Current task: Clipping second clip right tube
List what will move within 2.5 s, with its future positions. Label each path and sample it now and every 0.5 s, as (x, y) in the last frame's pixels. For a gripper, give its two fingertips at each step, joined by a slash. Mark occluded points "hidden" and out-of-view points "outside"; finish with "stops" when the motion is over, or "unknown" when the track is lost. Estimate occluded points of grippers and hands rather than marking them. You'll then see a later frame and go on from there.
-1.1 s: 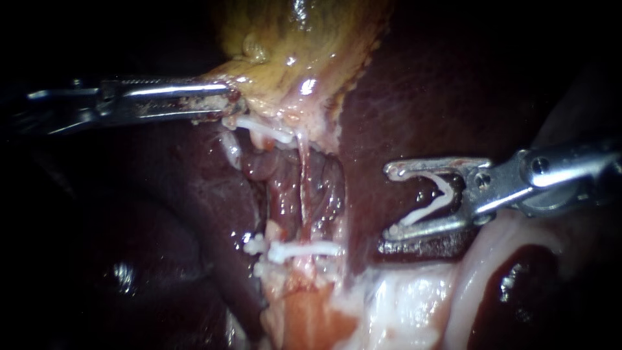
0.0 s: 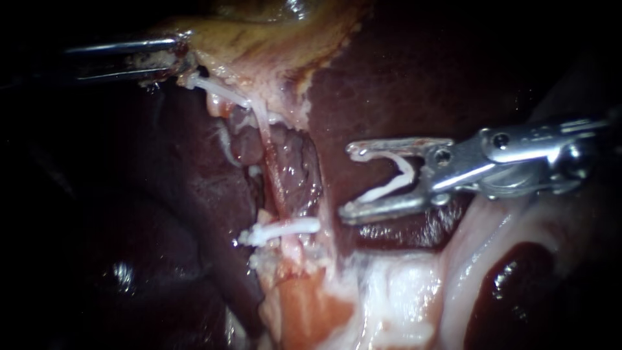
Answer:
white surgical clip: (387, 176) (319, 188) (289, 225) (280, 254) (278, 261) (278, 260)
right gripper: (348, 151)/(341, 216) (286, 163)/(272, 224) (257, 203)/(249, 262) (237, 238)/(236, 295) (231, 253)/(233, 302) (233, 257)/(236, 297)

